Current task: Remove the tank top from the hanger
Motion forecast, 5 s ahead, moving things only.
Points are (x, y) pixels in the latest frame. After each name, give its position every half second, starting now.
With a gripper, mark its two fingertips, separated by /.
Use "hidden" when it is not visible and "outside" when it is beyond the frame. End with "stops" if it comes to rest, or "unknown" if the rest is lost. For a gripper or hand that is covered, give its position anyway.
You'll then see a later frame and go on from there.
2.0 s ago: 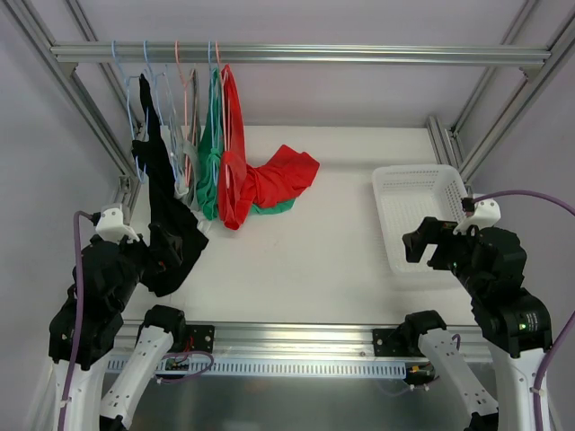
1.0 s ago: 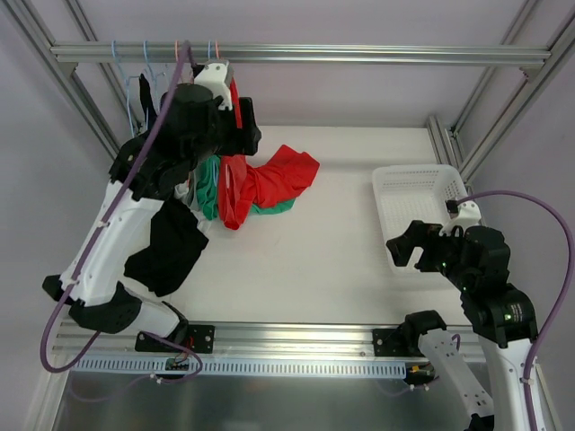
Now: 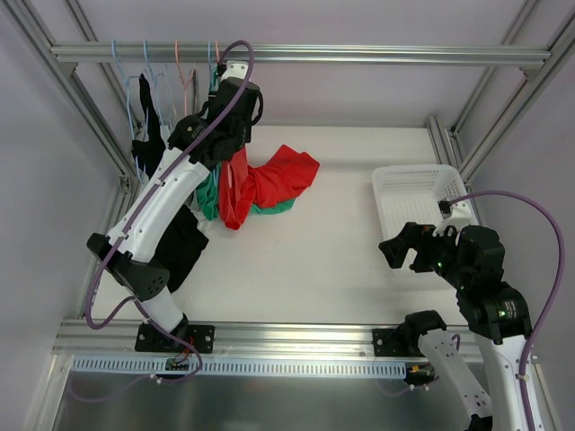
red tank top: (257, 171) (260, 170) (264, 168) (271, 171) (287, 204) (295, 215) (297, 214) (304, 211) (322, 210) (312, 232) (308, 243)
pink wire hanger: (227, 121) (234, 119) (249, 112) (263, 139) (294, 222) (304, 238) (306, 234) (314, 223) (351, 174) (359, 143) (298, 182)
robot's left gripper: (224, 125)/(238, 126) (234, 122)/(235, 122) (247, 115)/(248, 115) (259, 136)/(260, 136) (286, 231)/(286, 231) (303, 249)/(304, 249) (304, 246)/(304, 246) (301, 243)/(302, 244) (323, 214)/(323, 215) (346, 160)/(347, 161) (281, 198)/(282, 198)
robot's right gripper: (381, 244)/(411, 243) (381, 244)/(410, 243) (380, 243)/(410, 242) (378, 244)/(408, 242) (354, 226)/(373, 217) (343, 217)/(361, 210) (350, 211)/(359, 208) (379, 181)/(379, 181) (395, 159)/(395, 159) (341, 240)/(341, 240) (337, 249)/(360, 241)

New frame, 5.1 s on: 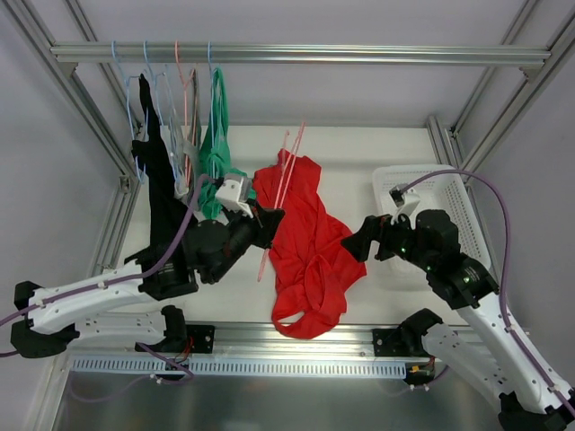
red tank top: (307, 246) (307, 246) (307, 246) (307, 246) (311, 248) (338, 232) (398, 190) (430, 191) (435, 190) (456, 160) (427, 215)
pink wire hanger: (281, 193) (284, 108) (283, 109) (284, 117) (287, 119) (285, 118) (283, 117) (289, 118) (282, 117) (289, 119) (287, 118)
green tank top: (234, 177) (236, 179) (236, 179) (236, 179) (238, 179) (242, 181) stops
robot's left gripper: (283, 208)/(283, 209) (290, 114)/(291, 114) (291, 126)/(292, 126) (236, 167)/(269, 160) (192, 204)/(225, 202) (192, 222)/(222, 233) (192, 226)/(222, 238) (190, 224)/(220, 236) (192, 221)/(222, 233) (193, 223)/(223, 235) (186, 213)/(218, 223)
robot's right gripper: (342, 241)/(367, 233) (341, 238)/(368, 232) (334, 240)/(359, 233) (304, 245)/(331, 237) (302, 239)/(308, 237) (339, 205)/(339, 205) (453, 118)/(453, 118) (453, 154)/(453, 154) (471, 149)/(471, 149) (492, 117)/(492, 117) (442, 191)/(442, 191)

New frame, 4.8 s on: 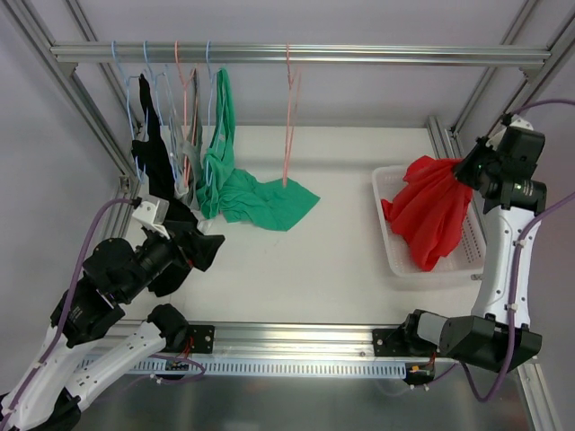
red tank top: (431, 208) (419, 228) stops
pink wire hanger: (291, 119) (279, 117) (288, 118) (281, 117) (291, 118) (284, 117) (281, 117) (290, 118) (288, 118) (290, 118) (281, 117)
green tank top: (245, 182) (245, 182) (245, 182) (245, 182) (248, 183) (247, 184) (250, 195) (241, 223) (243, 228) (243, 232) (258, 226)
blue wire hanger: (214, 119) (214, 119) (214, 119) (218, 119) (217, 115) (214, 119) (221, 171) (216, 243) (226, 262) (229, 265) (253, 244)
robot's left gripper: (193, 223)/(223, 235) (192, 155)/(231, 157) (194, 123)/(235, 124) (220, 127)/(225, 127) (222, 115)/(222, 115) (219, 112)/(219, 112) (234, 175)/(234, 175) (226, 255)/(227, 255) (245, 280)/(245, 280) (246, 280)/(246, 280) (254, 282)/(254, 282)
robot's right gripper: (457, 168)/(457, 168) (420, 200)/(446, 218) (422, 178)/(451, 190) (406, 191)/(431, 199) (403, 191)/(427, 199) (401, 189)/(425, 197) (380, 199)/(399, 197) (321, 252)/(332, 238) (281, 242)/(296, 226) (270, 219)/(274, 214) (317, 193)/(317, 193)

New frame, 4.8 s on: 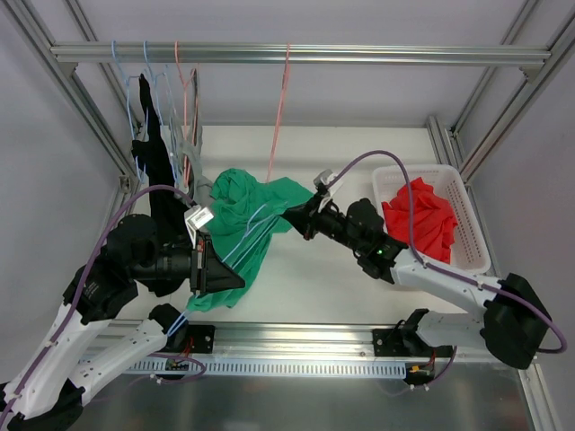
green tank top: (243, 232) (291, 215) (315, 227) (298, 259) (292, 267) stops
blue wire hanger: (230, 265) (301, 200) (309, 104) (250, 109) (238, 171) (251, 139) (265, 117) (271, 114) stops
robot's left gripper: (246, 281)/(246, 281) (297, 260)/(297, 260) (330, 148)/(331, 148) (286, 137)/(287, 137) (248, 188)/(248, 188) (269, 154)/(269, 154) (278, 113)/(278, 113) (275, 130)/(284, 129) (218, 160)/(250, 159) (187, 205)/(220, 212) (192, 231)/(224, 239)
robot's right gripper: (282, 211)/(282, 211) (377, 166)/(377, 166) (402, 168)/(402, 168) (322, 256)/(322, 256) (314, 247)/(338, 238) (317, 246)/(342, 237) (324, 247)/(348, 235) (322, 248)/(347, 236) (308, 262)/(336, 254) (302, 275)/(327, 258) (312, 282)/(329, 256)

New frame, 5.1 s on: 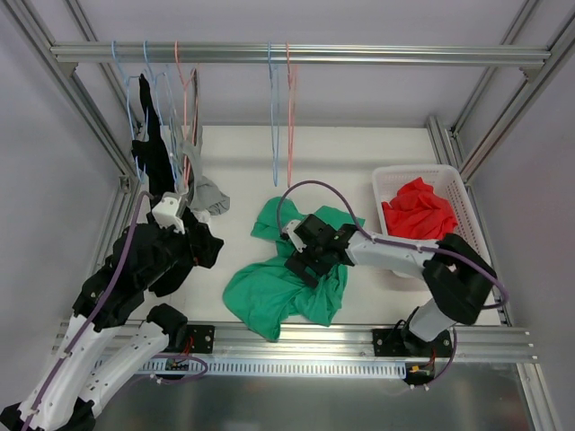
green tank top: (292, 267) (281, 268) (350, 220) (417, 192) (432, 210) (418, 211) (413, 211) (419, 217) stops
robot's left gripper: (190, 232)/(222, 240) (187, 233)/(219, 241) (173, 232)/(207, 238) (162, 233)/(196, 238) (163, 233)/(198, 238) (161, 234)/(195, 238) (161, 234)/(196, 238) (163, 233)/(197, 236) (170, 226)/(205, 226) (154, 228)/(190, 225) (156, 233)/(191, 231)
robot's right gripper: (308, 282)/(325, 258) (301, 273)/(302, 273) (353, 213)/(354, 213) (457, 168)/(459, 168) (438, 188)/(440, 188) (415, 214)/(416, 214) (416, 211)/(417, 213) (424, 191)/(439, 218) (426, 182)/(457, 198) (406, 241)/(442, 241) (410, 248)/(448, 247)

